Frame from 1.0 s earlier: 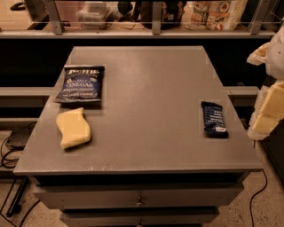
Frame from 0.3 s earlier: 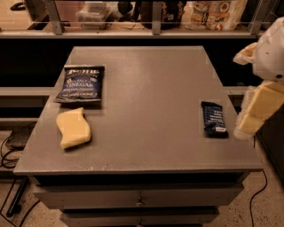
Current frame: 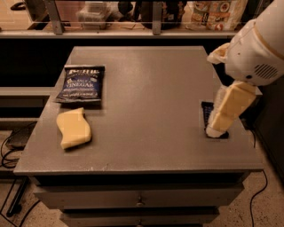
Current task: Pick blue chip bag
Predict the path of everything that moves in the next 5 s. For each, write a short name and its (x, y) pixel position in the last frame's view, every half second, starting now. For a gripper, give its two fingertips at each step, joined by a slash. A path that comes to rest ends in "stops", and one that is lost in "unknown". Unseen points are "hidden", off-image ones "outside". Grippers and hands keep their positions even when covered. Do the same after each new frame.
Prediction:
blue chip bag: (82, 84) (82, 84) (82, 84) (82, 84) (82, 84) (82, 84) (82, 84) (82, 84) (80, 84) (82, 79) (84, 59)
robot gripper with yellow fingers: (213, 133)/(209, 59) (187, 128)/(188, 55) (170, 124)/(176, 53) (140, 113)/(153, 52) (114, 106)/(129, 52) (94, 106)/(112, 57) (80, 106)/(99, 60) (75, 103)/(92, 64) (75, 98)/(89, 70) (79, 85)/(85, 75) (83, 62)/(86, 55)

